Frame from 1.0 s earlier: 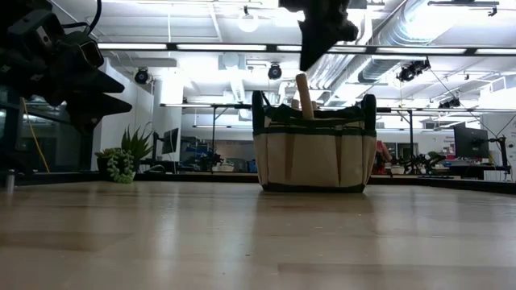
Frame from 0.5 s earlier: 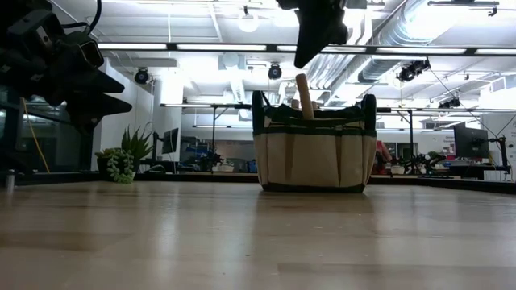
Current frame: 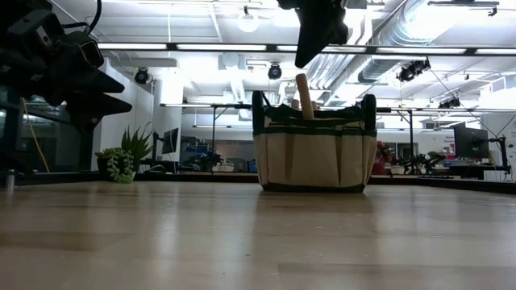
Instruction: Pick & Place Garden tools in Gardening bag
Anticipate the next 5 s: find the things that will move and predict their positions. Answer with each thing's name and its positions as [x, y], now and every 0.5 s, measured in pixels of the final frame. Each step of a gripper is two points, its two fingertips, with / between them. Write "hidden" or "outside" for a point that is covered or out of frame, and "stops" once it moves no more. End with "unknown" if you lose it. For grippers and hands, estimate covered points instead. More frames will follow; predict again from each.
robot's right gripper: [300, 65]/[300, 65] [305, 80]/[305, 80] [309, 61]/[309, 61] [341, 53]/[341, 53] [364, 69]/[364, 69] [389, 89]/[389, 89] [393, 101]/[393, 101] [391, 92]/[391, 92] [393, 92]/[393, 92] stops

